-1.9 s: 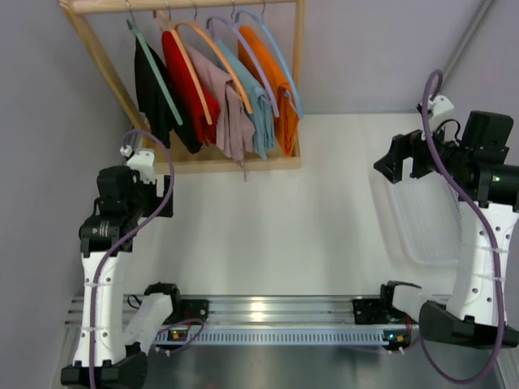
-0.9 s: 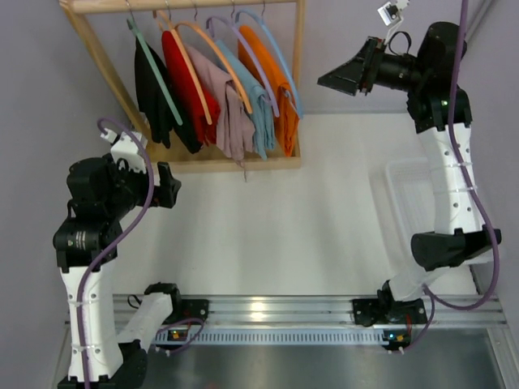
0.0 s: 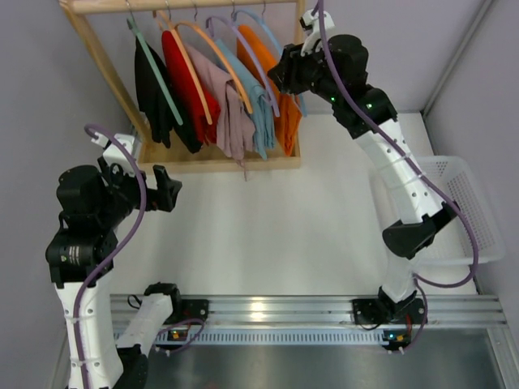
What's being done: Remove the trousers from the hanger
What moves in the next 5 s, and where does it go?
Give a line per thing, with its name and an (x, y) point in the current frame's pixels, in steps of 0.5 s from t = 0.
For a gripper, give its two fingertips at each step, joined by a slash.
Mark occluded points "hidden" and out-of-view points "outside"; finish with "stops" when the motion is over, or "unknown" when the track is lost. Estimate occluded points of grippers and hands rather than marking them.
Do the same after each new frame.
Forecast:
orange trousers: (272, 90) (274, 89) (272, 91) (270, 89) (269, 90) (275, 92) (278, 82) (296, 98) (316, 122) (338, 140) (353, 154)
blue hanger: (272, 56) (273, 55) (272, 57) (270, 57) (269, 56) (275, 56) (280, 47) (304, 62) (329, 86) (351, 107) (368, 120)
robot's left gripper: (146, 176)/(180, 184) (147, 178)/(181, 186) (149, 179)/(182, 186) (147, 180)/(181, 187) (149, 181)/(182, 188) (151, 180)/(183, 186) (153, 179)/(184, 183) (178, 152)/(200, 158) (225, 129)/(239, 131) (303, 115)/(315, 116) (362, 118)/(374, 111)
robot's right gripper: (269, 72)/(281, 69) (274, 69)/(287, 65) (281, 61)/(295, 55) (272, 86)/(281, 82) (280, 81)/(281, 80) (284, 77)/(286, 76) (291, 69)/(292, 68) (321, 89)/(323, 88) (349, 117)/(351, 116) (372, 141)/(374, 140) (380, 149)/(382, 149)

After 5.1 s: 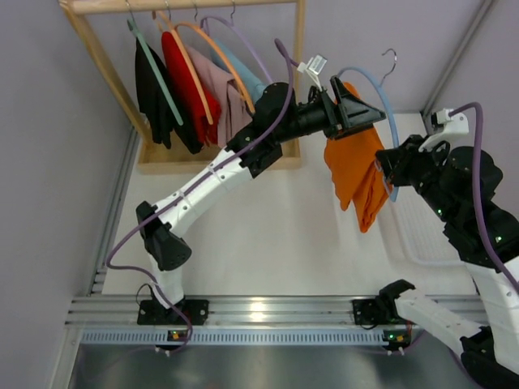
orange trousers: (357, 157) (346, 171) (341, 170) (339, 171) (341, 169) (331, 160) (329, 159) (331, 158) (337, 162) (335, 168) (344, 171)
blue hanger: (373, 124) (368, 134) (359, 139) (355, 146) (358, 142) (349, 129) (347, 126) (345, 125) (343, 130) (334, 142) (330, 154)
robot's left gripper: (371, 122)/(383, 114) (385, 125)/(397, 117) (384, 129)/(387, 127) (373, 150)/(374, 149) (382, 137)/(383, 136) (373, 120)/(374, 119) (372, 120)/(373, 119) (370, 115)/(370, 114) (368, 120)/(369, 119) (352, 134)/(353, 133) (349, 148)/(350, 147)
robot's right gripper: (380, 150)/(381, 150) (372, 160)/(374, 160) (362, 161)/(363, 161) (374, 152)/(407, 144) (380, 182)/(419, 169) (353, 214)/(383, 194) (339, 201)/(364, 183) (345, 182)/(362, 171) (349, 170)/(352, 168) (357, 166)/(358, 166) (370, 147)/(371, 146)

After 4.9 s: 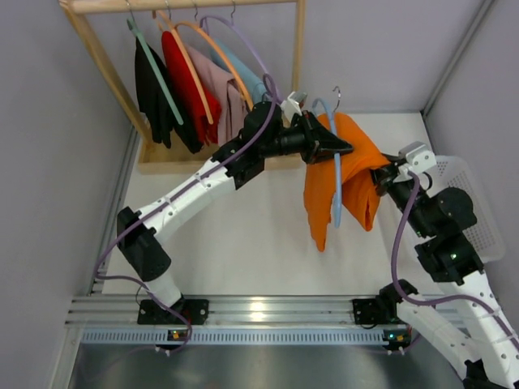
orange trousers: (343, 172) (352, 160) (380, 138) (470, 146) (480, 191) (464, 203) (456, 182) (460, 186) (450, 189) (433, 193) (434, 195)
blue hanger: (331, 154) (326, 158) (323, 164) (314, 179) (313, 181) (314, 178) (312, 173) (309, 170) (308, 170) (309, 168) (307, 163)
robot's left gripper: (350, 148)/(351, 147) (344, 154)/(345, 154) (340, 161)/(341, 160) (332, 179)/(332, 178) (332, 180)/(333, 179) (333, 179)/(334, 178) (331, 174)/(332, 174) (329, 172)/(330, 171) stops
robot's right gripper: (367, 150)/(368, 150) (396, 121)/(397, 121) (434, 91)/(435, 91) outside outside outside outside outside (516, 146)/(517, 145) (470, 168)/(471, 168) (425, 201)/(449, 196)

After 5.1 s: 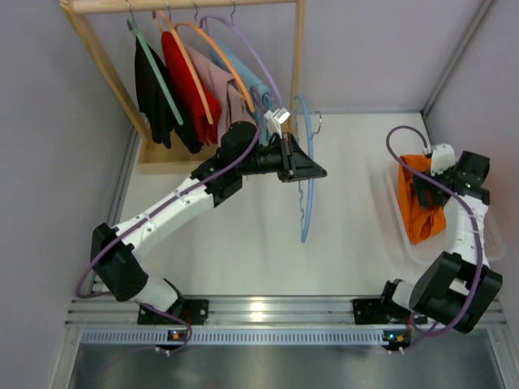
blue hanger: (307, 162) (303, 159) (302, 157) (306, 159) (310, 156) (316, 154) (313, 160) (323, 156) (319, 132) (308, 95) (301, 64)
robot's left gripper: (325, 173)/(326, 173) (322, 171)/(322, 171) (321, 167)/(321, 167) (327, 170)/(328, 170) (330, 161)/(331, 161) (327, 160)/(334, 157) (305, 160)/(317, 161) (279, 155)/(289, 165) (257, 151)/(265, 168) (236, 142)/(246, 155) (232, 142)/(241, 153)
robot's right gripper: (421, 198)/(450, 192) (423, 167)/(457, 159) (352, 180)/(370, 171) (313, 187)/(322, 181) (307, 194)/(309, 193) (310, 188)/(310, 188) (309, 193)/(309, 193) (319, 199)/(319, 199) (317, 167)/(317, 167) (306, 124)/(306, 124) (300, 86)/(300, 86)

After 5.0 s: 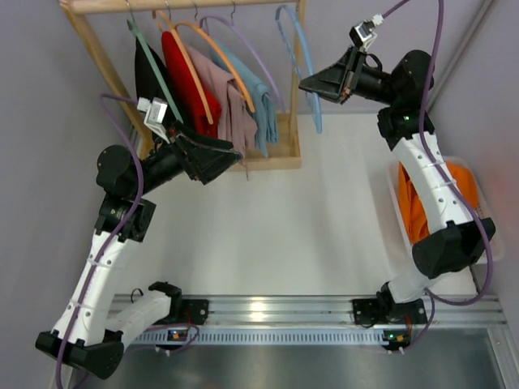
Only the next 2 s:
robot's left gripper: (232, 142)/(241, 153) (232, 143)/(242, 153) (231, 143)/(241, 151) (225, 153)/(241, 160) (208, 156)/(229, 166)
robot's right gripper: (300, 84)/(300, 84) (293, 74)/(293, 74) (293, 81)/(292, 89) (318, 83)/(318, 96) (341, 121)/(355, 121)

